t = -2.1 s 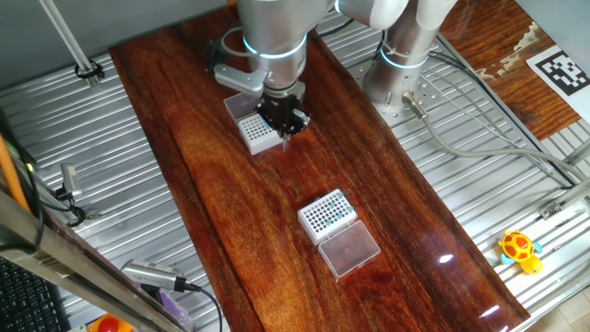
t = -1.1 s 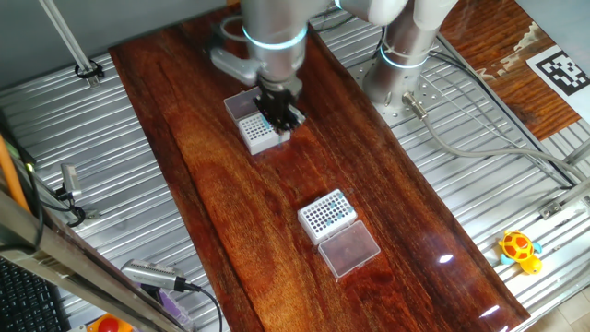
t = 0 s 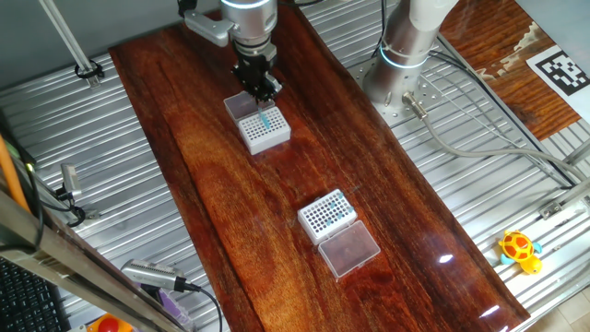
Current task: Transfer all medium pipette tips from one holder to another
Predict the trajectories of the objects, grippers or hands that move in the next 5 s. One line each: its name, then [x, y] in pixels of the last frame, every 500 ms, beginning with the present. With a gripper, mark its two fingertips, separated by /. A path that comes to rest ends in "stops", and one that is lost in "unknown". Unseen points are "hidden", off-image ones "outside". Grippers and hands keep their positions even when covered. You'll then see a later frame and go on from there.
blue pipette tip: [258, 107] [246, 101] [249, 100] [253, 103] [256, 104] [257, 106] [257, 107] stops
gripper: [260, 102]/[259, 102] [247, 96]/[245, 95] [248, 93]/[247, 92] [257, 93]/[256, 93] [257, 98]/[256, 97] [257, 99]/[256, 98] [257, 101]/[256, 100] stops

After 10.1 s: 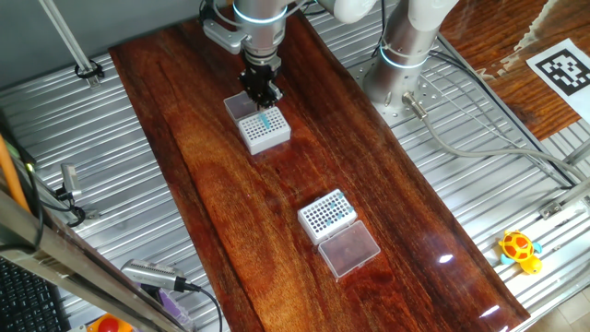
gripper: [261, 110]/[260, 109] [262, 110]/[260, 110] [261, 112]/[260, 111] [260, 112]/[259, 111] [260, 112]/[259, 111] [262, 113]/[256, 110] [262, 111]/[256, 107] [266, 119]/[261, 115] [267, 118]/[260, 115] [281, 137]/[275, 134] [290, 152]/[284, 148]

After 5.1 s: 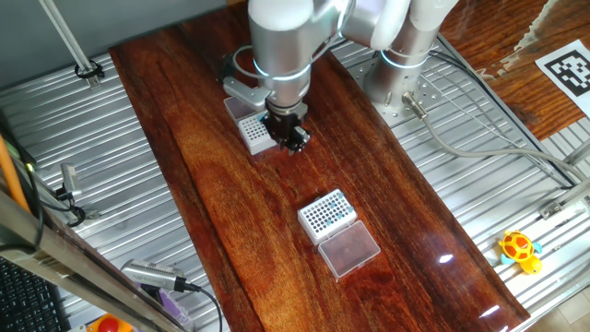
gripper: [290, 151]/[284, 147] [306, 167]/[300, 163] [315, 185]/[309, 181] [318, 192]/[312, 187] [329, 215]/[323, 210] [331, 220]/[325, 214] [332, 222]/[326, 216] [333, 222]/[327, 216] [331, 223]/[326, 218] stops

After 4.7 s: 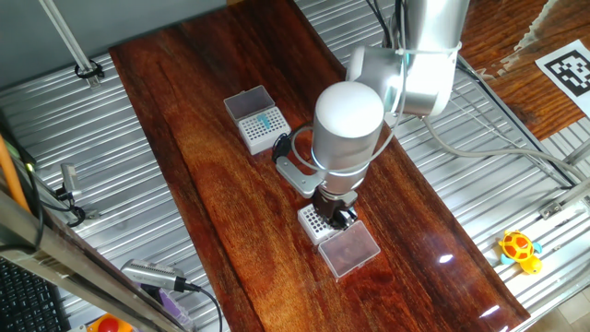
blue pipette tip: hidden hidden hidden [336, 216] [330, 208] [328, 205] [319, 196] [305, 181] [288, 162] [284, 157] [285, 158]
gripper: [331, 225]/[326, 219] [329, 223]/[328, 221] [333, 218]/[331, 217] [336, 209]/[334, 207] [333, 201]/[331, 199] [332, 200]/[330, 198] [309, 177]/[307, 176] [303, 174]/[301, 172] [285, 152]/[283, 151] stops

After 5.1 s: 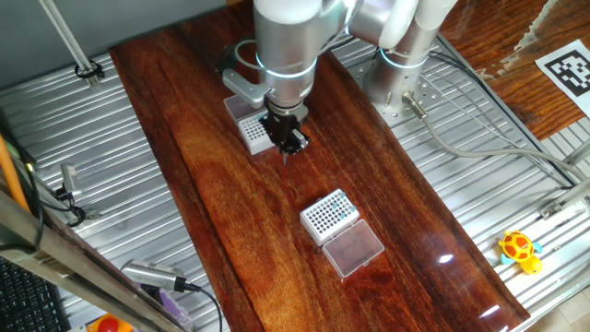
blue pipette tip: [285, 159] [275, 139] [266, 119] [262, 112] [257, 111] [256, 112] [257, 113] stops
gripper: [285, 153]/[283, 151] [276, 135]/[275, 134] [266, 114]/[264, 113] [263, 109]/[261, 108] [258, 107]/[256, 106] [257, 109]/[255, 108] [259, 109]/[258, 108] stops

